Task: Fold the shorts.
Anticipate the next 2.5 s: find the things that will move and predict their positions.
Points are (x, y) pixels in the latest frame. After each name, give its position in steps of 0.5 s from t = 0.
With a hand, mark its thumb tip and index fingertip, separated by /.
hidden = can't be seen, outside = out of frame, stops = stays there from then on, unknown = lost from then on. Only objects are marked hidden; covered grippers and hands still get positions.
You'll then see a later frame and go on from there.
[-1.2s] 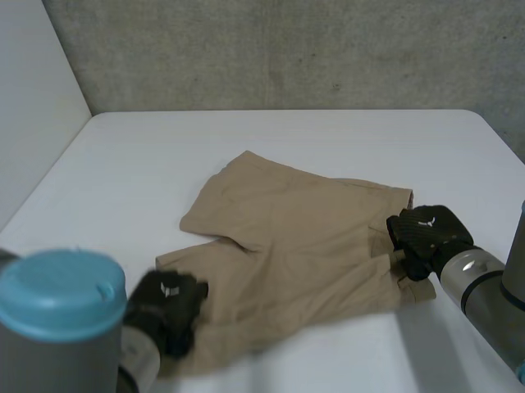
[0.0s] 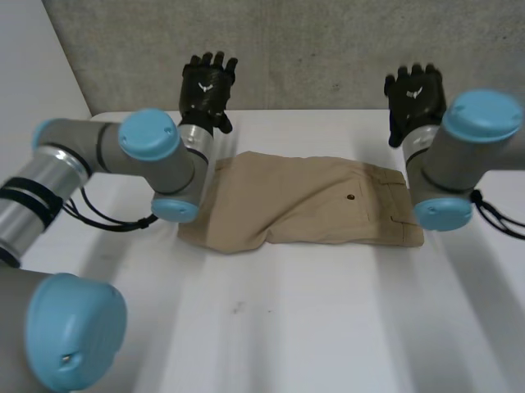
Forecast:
tan shorts: (295, 201) (312, 208) (328, 214) (320, 220) (312, 226) (308, 230)
left black robot hand: (227, 129)/(234, 61) (209, 181)/(220, 115) (191, 232)/(206, 169) (220, 237)/(234, 175) (249, 243)/(262, 182) (267, 246)/(279, 186)
right black robot hand: (394, 144)/(390, 78) (422, 181)/(414, 129) (450, 218)/(439, 180) (406, 224)/(394, 181) (363, 230)/(349, 182) (336, 234)/(322, 183)

